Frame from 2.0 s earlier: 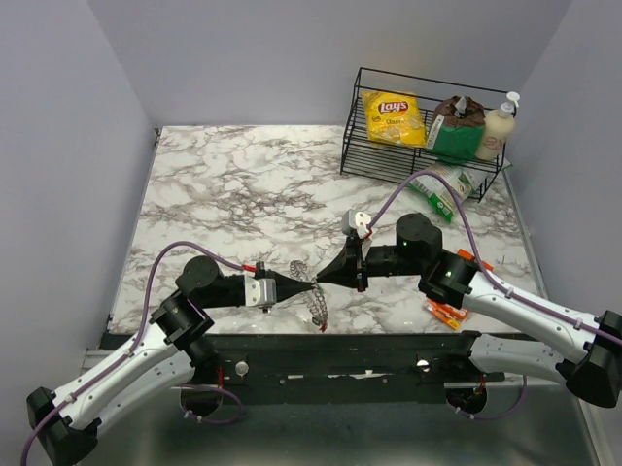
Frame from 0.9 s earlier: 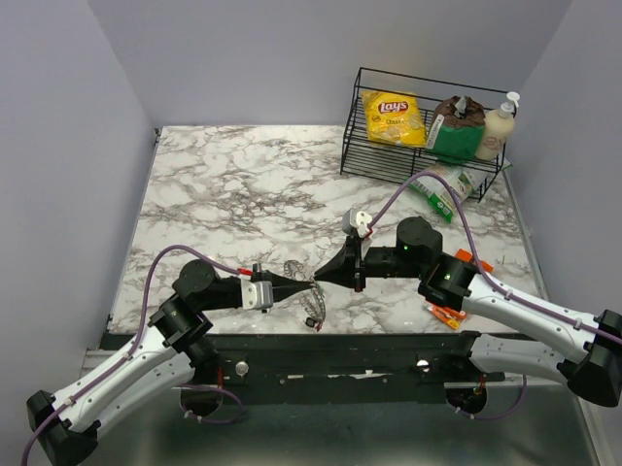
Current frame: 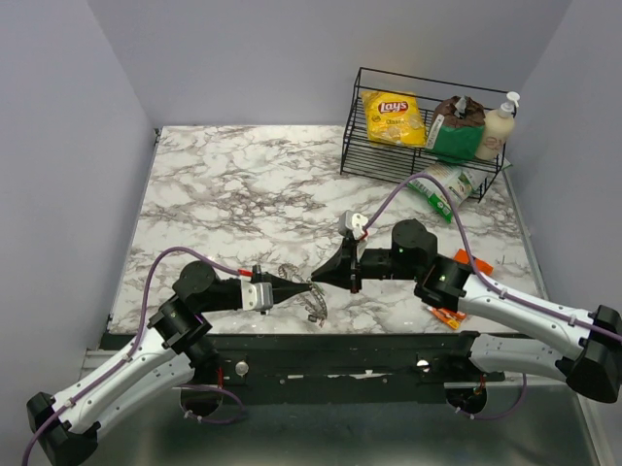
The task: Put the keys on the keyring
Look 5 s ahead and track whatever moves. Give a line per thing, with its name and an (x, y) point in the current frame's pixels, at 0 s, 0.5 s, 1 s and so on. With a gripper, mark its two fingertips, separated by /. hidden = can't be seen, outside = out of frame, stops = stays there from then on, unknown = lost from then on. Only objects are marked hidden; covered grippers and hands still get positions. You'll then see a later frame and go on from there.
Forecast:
key with red tag: (321, 323) (316, 325) (319, 326) (319, 328) (318, 331) (315, 335) (315, 335) (313, 334) (313, 330) (322, 326) (320, 327)

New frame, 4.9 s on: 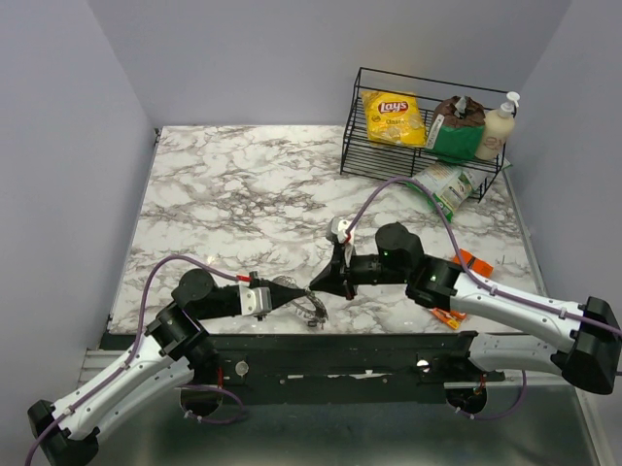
metal keyring disc with wire loops: (299, 299) (306, 301) (308, 298) (310, 295) (307, 286) (302, 280) (303, 276) (307, 264) stops
key with green tag: (310, 291) (318, 297) (322, 298) (329, 300) (331, 291) (339, 283) (348, 275) (358, 278) stops
key with red tag: (323, 323) (309, 342) (299, 335) (316, 335) (319, 319) (317, 317) (316, 314) (330, 293) (333, 288) stops
key with blue tag: hidden hidden hidden hidden hidden (322, 313) (322, 313) (322, 300) stops
key with black tag: (312, 323) hidden hidden hidden (312, 313) (308, 314) (305, 315) (309, 302) stops
robot's left gripper: (308, 293)/(308, 293) (307, 293)/(307, 293) (308, 292)/(308, 292) (312, 284)/(312, 284) (311, 275)/(311, 275) (305, 269)/(305, 269) (314, 252)/(314, 252) (320, 227)/(324, 232) (312, 215)/(331, 236) (302, 211)/(325, 227) (275, 223)/(302, 230)
robot's right gripper: (311, 283)/(311, 283) (318, 292)/(318, 292) (319, 290)/(319, 290) (328, 291)/(328, 291) (331, 284)/(331, 284) (340, 274)/(340, 274) (348, 266)/(348, 266) (355, 268)/(355, 268) (350, 271)/(364, 266) (342, 266)/(366, 255) (328, 268)/(351, 256)

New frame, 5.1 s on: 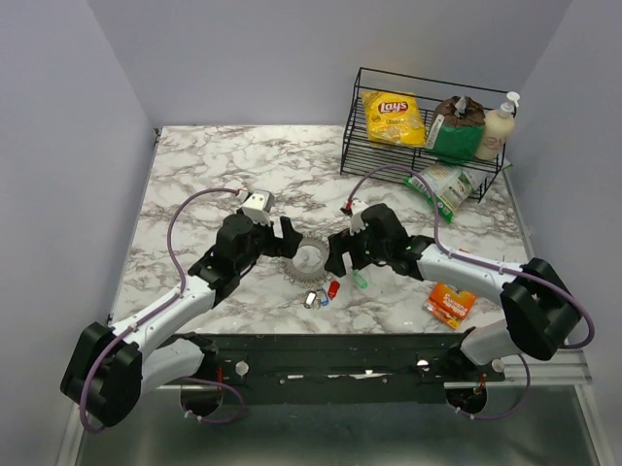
robot's left gripper: (273, 227)/(300, 233) (269, 236)/(294, 237) (274, 242)/(299, 243) stops
robot's right gripper: (326, 266)/(349, 254) (324, 262)/(348, 252) (332, 258)/(350, 253) (329, 261)/(342, 257) (329, 263)/(340, 260) (329, 270)/(338, 267) (327, 273)/(335, 270) (328, 273)/(334, 271) (328, 275)/(333, 273) stops

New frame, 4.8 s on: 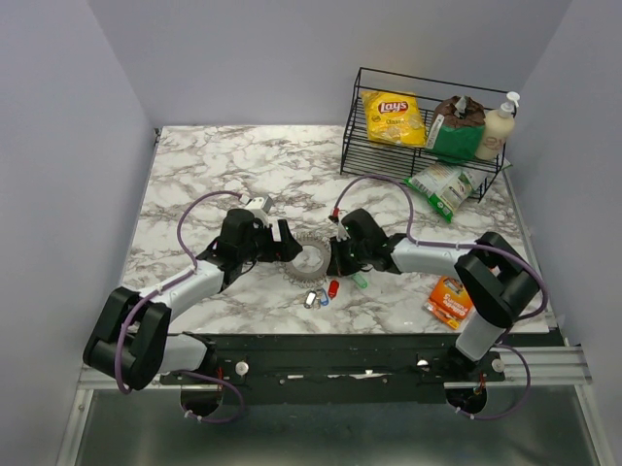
metal keyring disc with wire loops: (308, 259) (307, 263) (310, 265) (312, 264) (314, 264) (312, 264) (305, 259) (301, 250) (297, 246) (293, 242) (292, 241)
key with red tag: (333, 288) (330, 288) (332, 288) (335, 289) (338, 290) (338, 290) (336, 288) (325, 278) (313, 275) (301, 272) (300, 272)
key with blue tag: (322, 297) (322, 296) (322, 296) (323, 298) (324, 299) (324, 300) (316, 295) (300, 285) (291, 279) (282, 273) (282, 273)
key with black tag: (310, 299) (308, 299) (307, 299) (307, 300) (306, 300) (306, 300) (306, 298) (294, 286) (284, 281) (275, 276) (274, 276)
robot's left gripper: (277, 245)/(301, 246) (285, 241)/(306, 246) (289, 238)/(308, 246) (293, 251)/(311, 257) (322, 286)/(322, 286) (321, 288)/(321, 288) (315, 281)/(315, 281) (298, 271)/(298, 271) (287, 264)/(287, 264) (278, 261)/(278, 261) (278, 261)/(278, 261)
robot's right gripper: (328, 272)/(328, 272) (325, 274)/(325, 274) (323, 276)/(327, 272) (324, 274)/(334, 265) (331, 255)/(351, 248) (330, 252)/(353, 244) (331, 251)/(353, 243) (322, 245)/(342, 235) (306, 227)/(312, 224) (294, 232)/(294, 232) (297, 241)/(297, 241)

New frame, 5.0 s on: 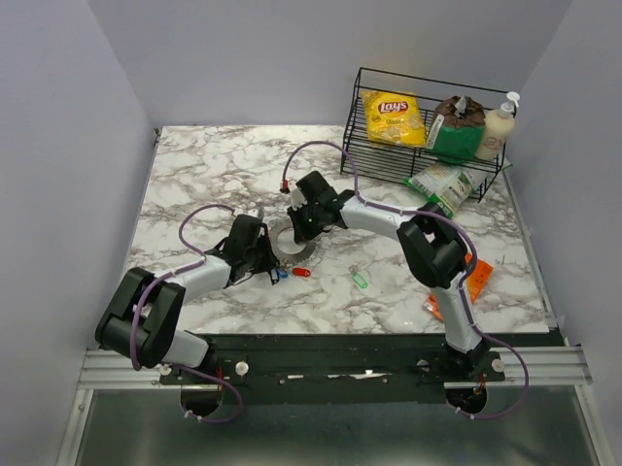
metal keyring disc with wire loops: (292, 241) (296, 247) (308, 265) stops
key with red tag: (300, 272) (298, 274) (283, 282) stops
key with blue tag: (282, 273) (273, 276) (269, 269) stops
robot's left gripper: (278, 261)/(278, 261) (276, 261)/(276, 261) (279, 253)/(279, 253) (264, 246)/(275, 245) (268, 257)/(278, 256) (276, 260)/(282, 260) stops
robot's right gripper: (297, 241)/(297, 241) (307, 255)/(307, 255) (306, 275)/(306, 275) (297, 256)/(297, 256) (288, 250)/(289, 249) (296, 252)/(297, 251) stops

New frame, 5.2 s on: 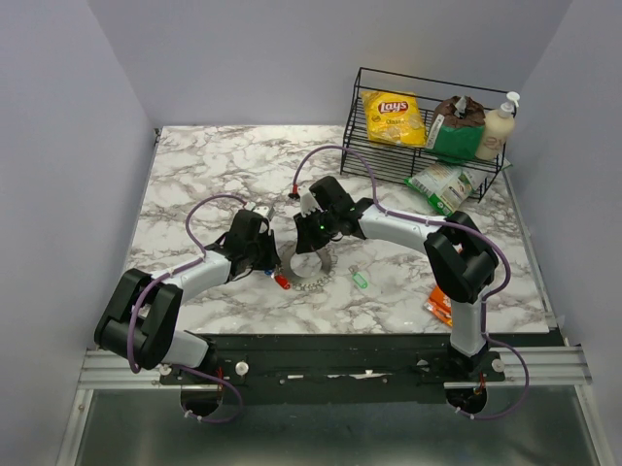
metal keyring disc with wire loops: (306, 265) (303, 264) (299, 252) (294, 256) (292, 264) (302, 280) (306, 282) (307, 283) (307, 280) (307, 281) (308, 285)
key with red tag: (282, 282) (266, 277) (281, 255) (284, 254) (287, 258) (295, 277) (300, 279) stops
key with blue tag: (269, 271) hidden hidden hidden hidden hidden (299, 275) stops
robot's left gripper: (278, 261)/(279, 261) (279, 260)/(279, 260) (283, 239)/(283, 239) (285, 234)/(285, 234) (294, 247)/(294, 247) (302, 264)/(302, 264) stops
robot's right gripper: (297, 252)/(298, 251) (301, 256)/(303, 254) (299, 246)/(305, 236) (302, 256)/(311, 231) (310, 261)/(311, 228) (317, 274)/(309, 242) (307, 269)/(302, 252) (305, 263)/(303, 258) (305, 263)/(303, 253) (307, 261)/(305, 256) (307, 260)/(307, 260)

